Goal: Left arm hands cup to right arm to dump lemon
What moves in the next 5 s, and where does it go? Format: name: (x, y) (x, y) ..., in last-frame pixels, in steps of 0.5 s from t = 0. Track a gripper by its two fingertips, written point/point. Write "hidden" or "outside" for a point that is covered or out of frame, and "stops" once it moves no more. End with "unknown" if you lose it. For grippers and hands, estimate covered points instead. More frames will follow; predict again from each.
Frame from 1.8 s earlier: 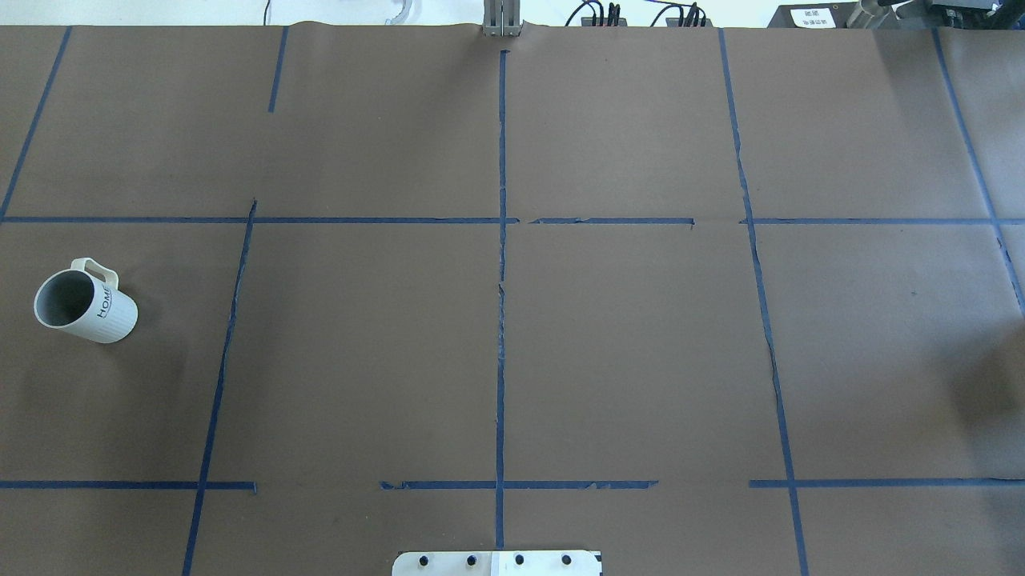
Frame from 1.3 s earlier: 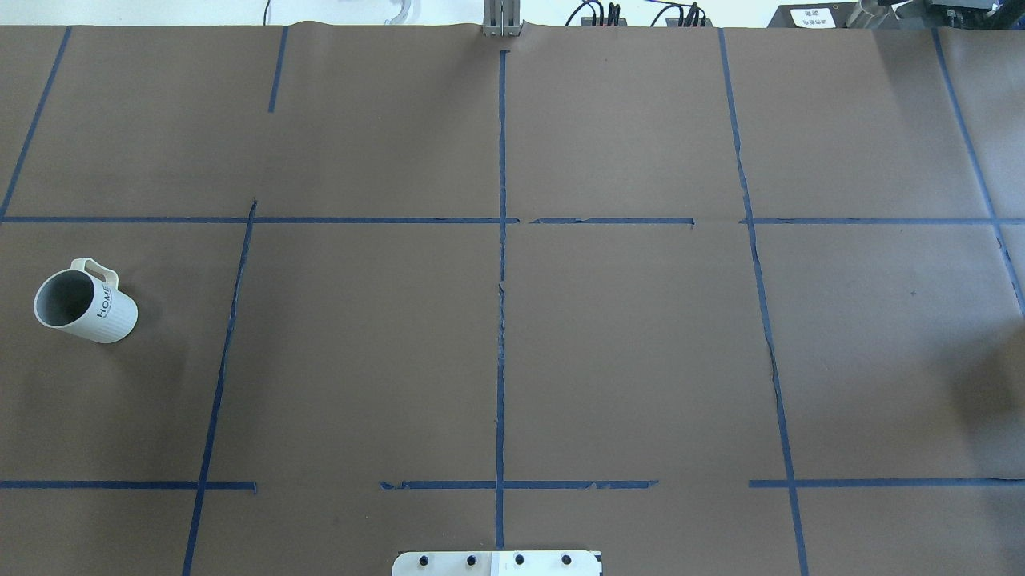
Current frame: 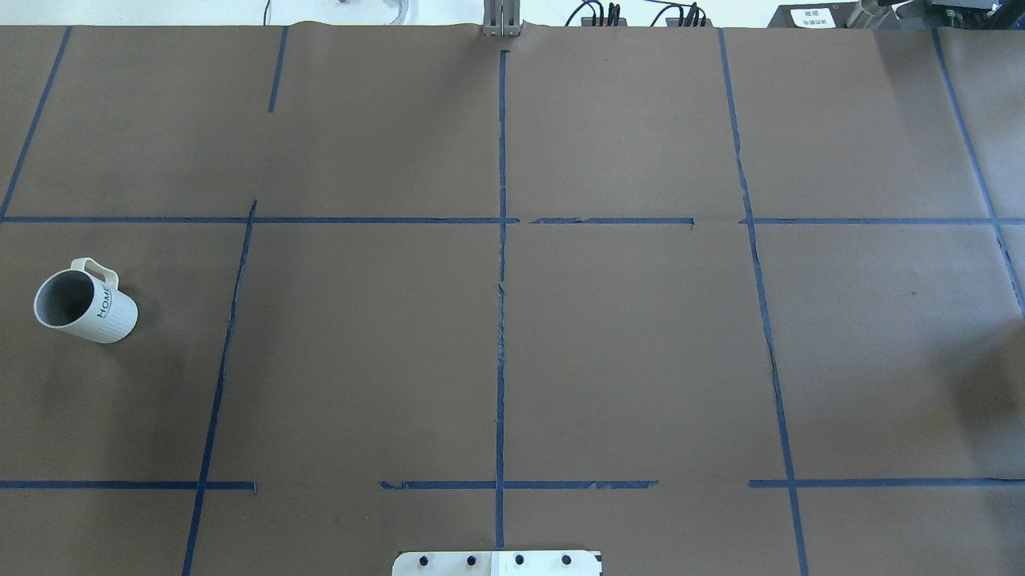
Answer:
white mug: (87, 304) (87, 304) (87, 304) (92, 298) (157, 278) (340, 262) (468, 250) (531, 227) (567, 207) (584, 212) (591, 224)
yellow lemon: hidden hidden hidden hidden hidden hidden hidden hidden (566, 217) (582, 222) (589, 233)
robot's left gripper: outside outside (2, 286)/(58, 294) (27, 296)/(65, 301) (106, 274)/(109, 274) (313, 269)/(315, 268) (451, 265)/(454, 264) (499, 230)/(502, 229) (533, 216)/(536, 214) (548, 221)/(551, 220) (554, 234)/(558, 232)
robot's right gripper: outside outside outside outside outside (988, 287)/outside (839, 241)/(887, 245) (714, 250)/(768, 245) (623, 271)/(686, 257) (586, 289)/(653, 255) (572, 284)/(639, 247)

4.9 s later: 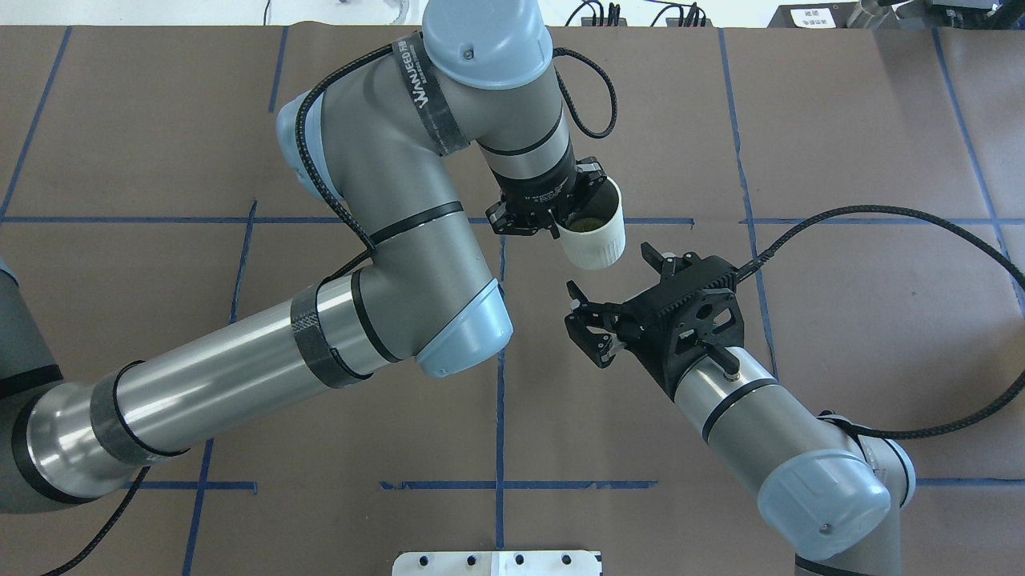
white mug: (591, 222) (594, 232) (610, 248) (614, 253) (619, 257) (643, 257) (735, 244) (888, 241) (941, 237) (994, 233) hidden
yellow lemon: (589, 232) (591, 240) (607, 259) (611, 265) (617, 271) (643, 270) (710, 262) hidden hidden hidden hidden
robot's left gripper: (555, 231)/(558, 230) (556, 239)/(559, 238) (572, 259)/(575, 258) (578, 266)/(582, 265) (584, 270)/(590, 268) (551, 259)/(626, 231) (515, 234)/(598, 200) (476, 217)/(557, 180) (467, 205)/(547, 168) stops
robot's right gripper: (572, 285)/(639, 249) (573, 281)/(640, 242) (573, 278)/(640, 239) (574, 276)/(641, 238) (580, 277)/(639, 243) (597, 274)/(656, 242) (695, 259)/(757, 240) (835, 250)/(890, 246) (934, 248)/(977, 251) (980, 224)/(1021, 231) outside

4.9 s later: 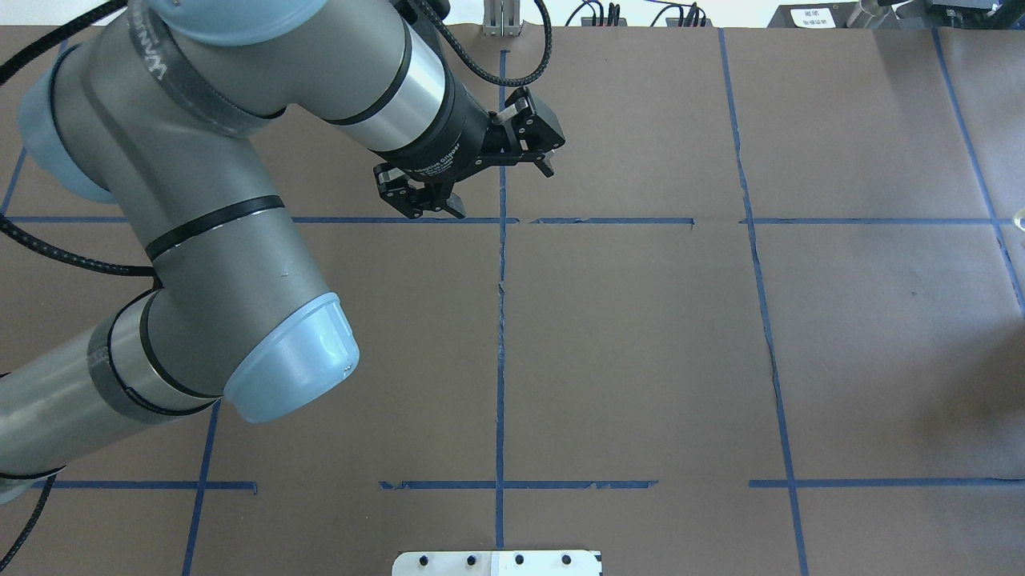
robot's right gripper: outside outside outside outside outside outside outside outside outside outside (968, 30)/(928, 105)

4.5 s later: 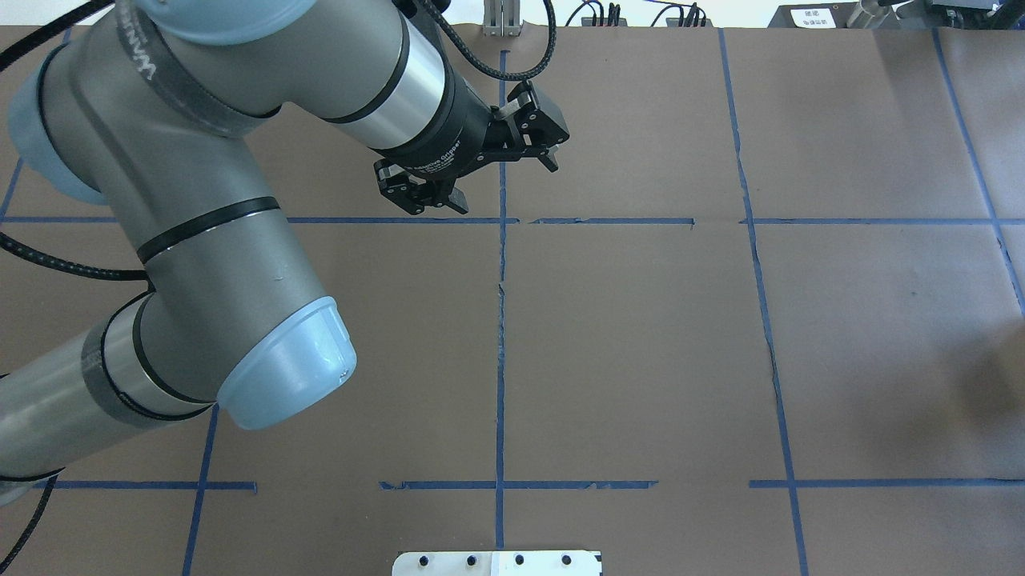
white mug: hidden hidden hidden (767, 136) (648, 195) (624, 209) (601, 224) (584, 234) (581, 239) (573, 224) (558, 178)
robot's left gripper: (467, 203)/(548, 165) (465, 200)/(546, 162) (465, 197)/(545, 159) (464, 181)/(542, 143) (469, 189)/(546, 151) (486, 215)/(563, 177) (503, 236)/(574, 203) (512, 253)/(573, 226) (536, 250)/(554, 242) (537, 249)/(542, 247) (524, 204)/(528, 202)
robot's right gripper: outside (982, 27)/(936, 102) (851, 61)/(860, 118) (713, 137)/(765, 157) (593, 218)/(660, 216) (559, 243)/(625, 233) (552, 244)/(618, 230) (553, 243)/(619, 228) (549, 250)/(615, 235) (543, 261)/(615, 243) (551, 275)/(619, 255)

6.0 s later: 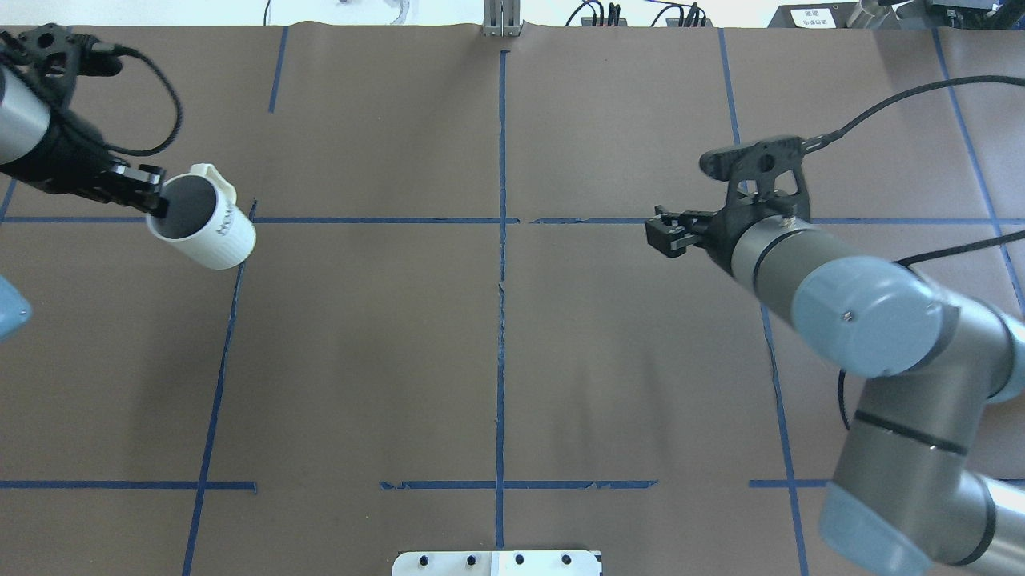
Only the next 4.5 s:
white mug: (202, 218) (105, 261) (82, 310) stops
robot's left gripper: (167, 205)/(170, 206) (61, 250)/(64, 251) (36, 295)/(42, 296) outside outside outside outside stops
robot's right gripper: (660, 213)/(730, 197) (765, 199)/(834, 186) (807, 201)/(874, 192) (939, 217)/(1007, 203) outside outside outside outside stops

